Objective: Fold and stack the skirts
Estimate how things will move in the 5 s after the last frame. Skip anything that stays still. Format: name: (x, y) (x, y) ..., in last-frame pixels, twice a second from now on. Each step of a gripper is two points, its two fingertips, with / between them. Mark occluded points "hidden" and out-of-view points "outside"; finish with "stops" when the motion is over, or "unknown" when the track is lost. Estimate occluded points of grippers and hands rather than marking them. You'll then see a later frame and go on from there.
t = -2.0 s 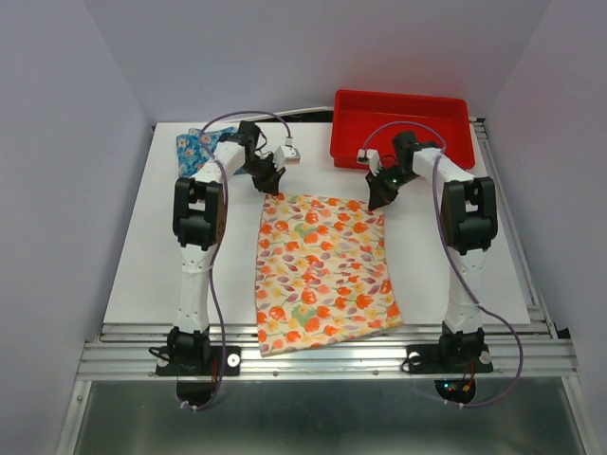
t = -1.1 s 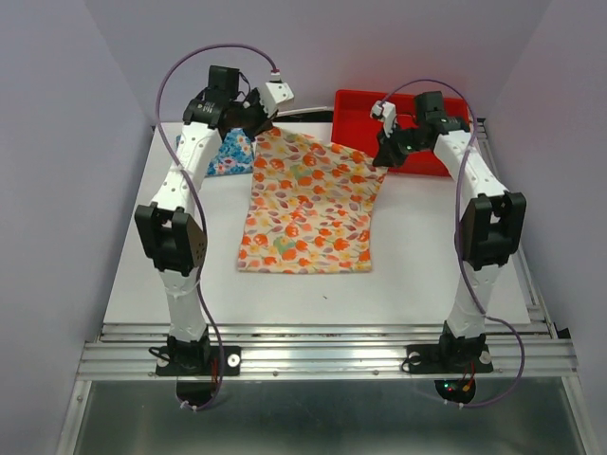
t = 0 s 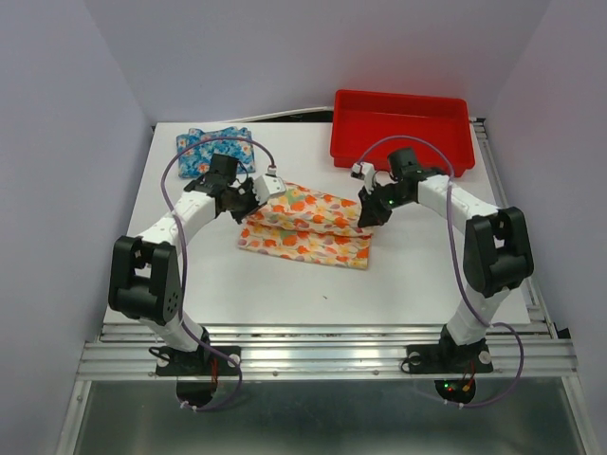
orange floral skirt: (306, 227) (306, 227) (304, 227) (303, 228) (302, 228) (298, 238) (300, 242) (304, 239) (305, 243) stops
robot's left gripper: (255, 211)/(255, 211) (251, 215)/(251, 215) (250, 230)/(250, 230) (249, 225)/(252, 235) (255, 226)/(258, 229) (243, 224)/(246, 225) (230, 242)/(230, 242) (241, 222)/(241, 222) (262, 199)/(262, 199) (212, 173)/(238, 183) (286, 264)/(289, 289)
robot's right gripper: (359, 225)/(359, 225) (356, 240)/(356, 240) (354, 247)/(355, 245) (352, 244)/(356, 237) (352, 247)/(354, 245) (335, 282)/(338, 279) (348, 209)/(353, 206) (348, 238)/(352, 236) (343, 266)/(347, 266) (335, 247)/(341, 245) (307, 281)/(311, 280)

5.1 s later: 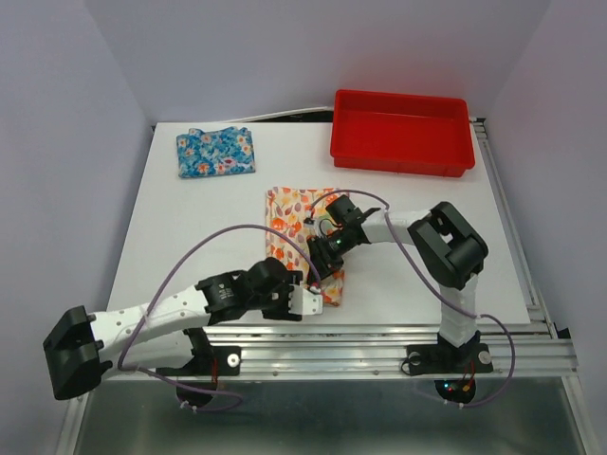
orange floral skirt: (305, 246) (305, 246) (304, 247) (303, 253) (306, 262) (305, 264) (305, 266) (306, 266) (303, 265) (299, 265) (298, 262)
robot's left gripper: (289, 281)/(288, 304) (293, 294)/(291, 311) (296, 298)/(296, 298) (302, 304)/(302, 304) (305, 296)/(305, 296) (302, 252)/(302, 252) (301, 245)/(301, 245) (300, 247)/(300, 247) (301, 238)/(301, 238) (302, 233)/(302, 233) (303, 220)/(302, 238)
robot's right gripper: (307, 284)/(311, 283) (304, 284)/(307, 284) (304, 284)/(307, 284) (301, 257)/(308, 256) (302, 229)/(308, 225) (302, 252)/(307, 249) (301, 247)/(307, 243) (319, 218)/(325, 214) (317, 235)/(318, 234) stops

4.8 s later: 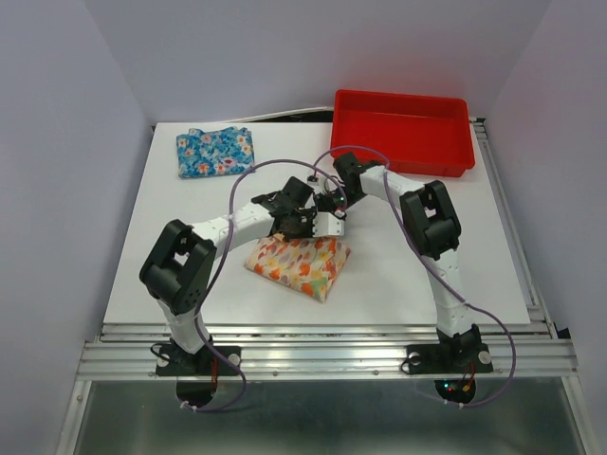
orange floral skirt: (299, 264) (297, 261) (297, 261) (297, 262) (298, 259) (299, 256) (300, 253) (306, 247) (318, 237) stops
robot's left gripper: (303, 231)/(303, 232) (301, 193)/(304, 214) (281, 230)/(291, 242) (292, 250)/(299, 254) (300, 239)/(307, 242) (300, 235)/(306, 236) (301, 232)/(307, 232) (295, 227)/(302, 227) (232, 179)/(257, 181) (213, 216)/(234, 207) (212, 216)/(234, 206)
robot's right gripper: (316, 238)/(317, 237) (317, 238)/(318, 237) (316, 238)/(317, 237) (315, 238)/(316, 237) (315, 238)/(316, 237) (335, 185)/(343, 183) (311, 240)/(316, 247) (324, 234)/(328, 237) (330, 215)/(341, 216) (266, 214)/(287, 208) (280, 234)/(299, 227)

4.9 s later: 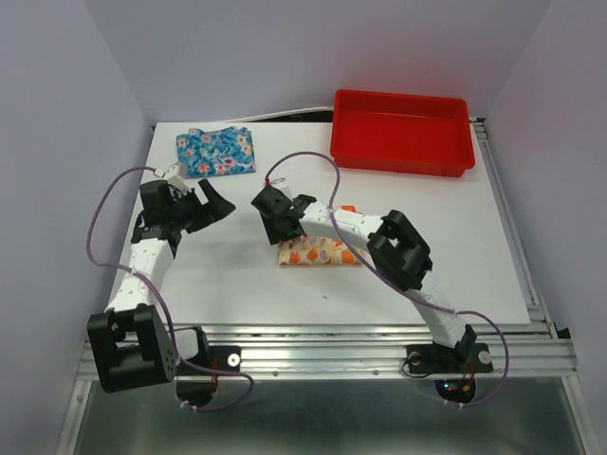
orange floral skirt: (320, 236) (319, 235) (318, 235) (317, 235) (316, 231) (316, 226) (315, 224) (298, 206) (271, 178) (256, 162) (240, 146)
robot's left gripper: (212, 216)/(234, 206) (213, 222)/(234, 212) (214, 222)/(235, 212) (236, 237)/(254, 228) (262, 236)/(280, 225) (278, 230)/(292, 218) (285, 225)/(290, 221) (271, 213)/(271, 213) (247, 157)/(247, 157) (233, 135)/(233, 135) (216, 130)/(216, 130)
robot's right gripper: (280, 235)/(299, 228) (277, 230)/(297, 224) (278, 229)/(287, 226) (285, 221)/(285, 221) (286, 205)/(286, 205) (285, 205)/(285, 205) (287, 203)/(287, 203) (284, 183)/(312, 185) (325, 137)/(355, 141) (321, 143)/(351, 146) (320, 146)/(350, 149)

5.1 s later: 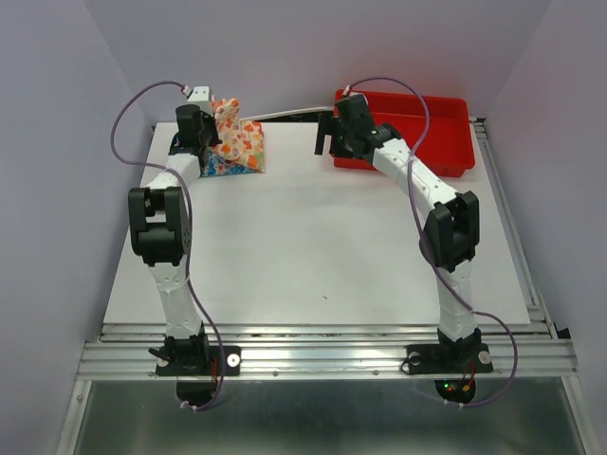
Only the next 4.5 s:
orange floral skirt: (236, 141) (221, 145) (216, 147) (212, 148) stops
robot's left gripper: (213, 130)/(213, 130) (194, 139)/(194, 139) (185, 153)/(188, 152) (165, 150)/(184, 144) (170, 114)/(178, 113) (192, 129)/(196, 128) (188, 131)/(192, 129) (178, 131)/(194, 126) (158, 76)/(194, 79) (204, 195)/(233, 202)
robot's right gripper: (320, 148)/(350, 151) (320, 148)/(350, 151) (320, 150)/(350, 153) (320, 153)/(349, 156) (317, 159)/(346, 159) (316, 160)/(345, 160) (316, 162)/(345, 162) (323, 169)/(352, 167) (384, 155)/(417, 155) (401, 228)/(431, 227)

